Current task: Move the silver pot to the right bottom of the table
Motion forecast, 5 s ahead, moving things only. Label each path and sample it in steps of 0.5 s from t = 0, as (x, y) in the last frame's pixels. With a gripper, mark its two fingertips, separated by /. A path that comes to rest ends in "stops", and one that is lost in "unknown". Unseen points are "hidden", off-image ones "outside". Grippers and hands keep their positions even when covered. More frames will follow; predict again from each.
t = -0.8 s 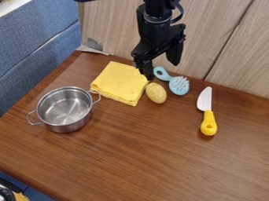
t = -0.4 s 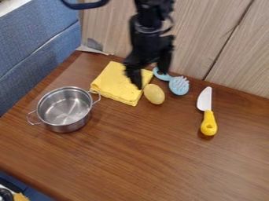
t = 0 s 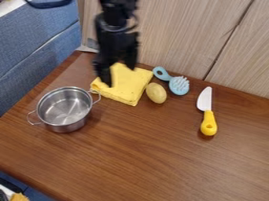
silver pot: (64, 109) (64, 109) (64, 108) (59, 109) (55, 107) (80, 101) (130, 119) (156, 150) (156, 160) stops
black robot gripper: (110, 87)/(132, 70) (90, 94)/(106, 78) (69, 102)/(81, 86) (63, 103)/(70, 94) (66, 98)/(70, 94) (92, 90)/(95, 87) (149, 114)/(152, 111) (178, 148)/(182, 144) (177, 158)/(181, 154) (171, 149)/(190, 138) (168, 144)/(195, 129)

